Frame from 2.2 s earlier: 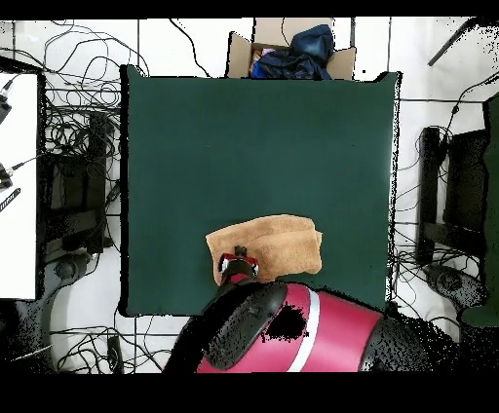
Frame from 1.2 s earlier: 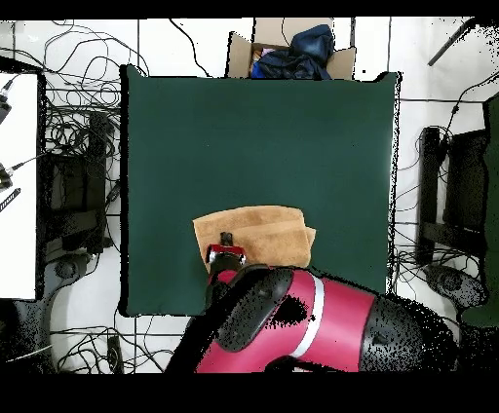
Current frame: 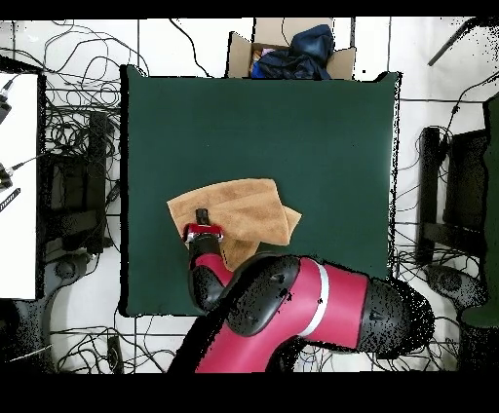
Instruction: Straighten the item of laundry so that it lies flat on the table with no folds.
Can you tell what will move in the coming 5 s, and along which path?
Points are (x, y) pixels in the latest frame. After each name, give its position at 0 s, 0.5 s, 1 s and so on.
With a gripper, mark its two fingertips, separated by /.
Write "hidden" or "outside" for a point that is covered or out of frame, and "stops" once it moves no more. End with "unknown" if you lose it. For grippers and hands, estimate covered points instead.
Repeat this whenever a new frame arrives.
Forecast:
tan towel: (233, 219) (229, 216) (225, 212) (221, 209) (218, 208) (217, 207) (216, 206) (215, 206) stops
gripper: (198, 210)/(198, 210) (193, 207)/(193, 207) (189, 205)/(189, 205) (181, 203)/(181, 203) (177, 201)/(177, 201) (176, 201)/(176, 201) (172, 199)/(172, 199) (172, 195)/(172, 195) (164, 189)/(164, 189) stops

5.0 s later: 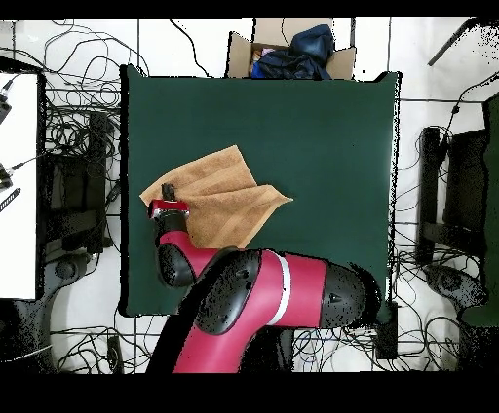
gripper: (164, 185)/(164, 185) (166, 184)/(166, 184) (175, 197)/(175, 197) (177, 220)/(177, 220) (192, 263)/(192, 263) (218, 279)/(218, 279) (235, 270)/(235, 270) (227, 252)/(227, 252) (226, 249)/(226, 249) (228, 260)/(228, 260) (225, 273)/(225, 273)

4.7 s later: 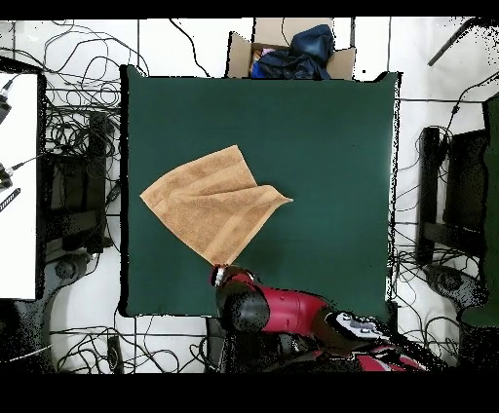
gripper: (227, 264)/(227, 264) (225, 273)/(225, 273) (231, 262)/(231, 262) (225, 256)/(225, 256) (219, 258)/(219, 258) (212, 266)/(212, 266) (213, 259)/(213, 259) (218, 254)/(218, 254) stops

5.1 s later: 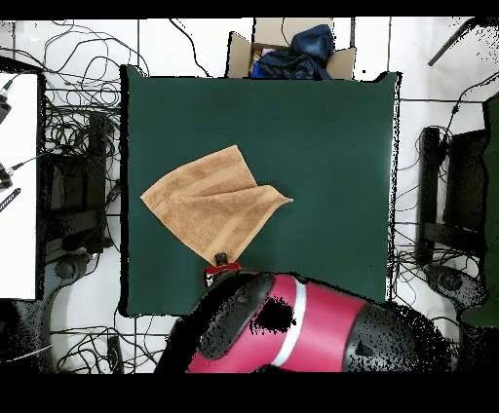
tan towel: (212, 204) (214, 206) (225, 219) stops
gripper: (217, 255)/(217, 255) (221, 256)/(221, 256) (237, 275)/(237, 275) (250, 305)/(250, 305) (253, 310)/(253, 310) (254, 300)/(254, 300) (254, 290)/(254, 290) (250, 266)/(250, 266) (244, 255)/(244, 255) (239, 259)/(239, 259) (231, 262)/(231, 262)

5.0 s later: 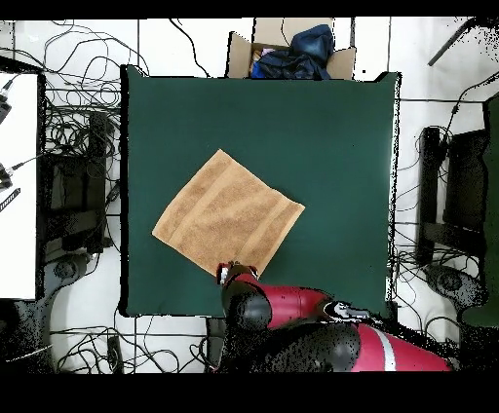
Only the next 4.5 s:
tan towel: (228, 221) (228, 221) (228, 221) (228, 223) (232, 226) (237, 234) (240, 240) stops
gripper: (231, 262)/(231, 262) (227, 260)/(227, 260) (227, 261)/(227, 261) (229, 262)/(229, 262) (235, 265)/(235, 265) (254, 283)/(254, 283) (263, 299)/(263, 299) (257, 288)/(257, 288) (267, 300)/(267, 300) (279, 311)/(279, 311)

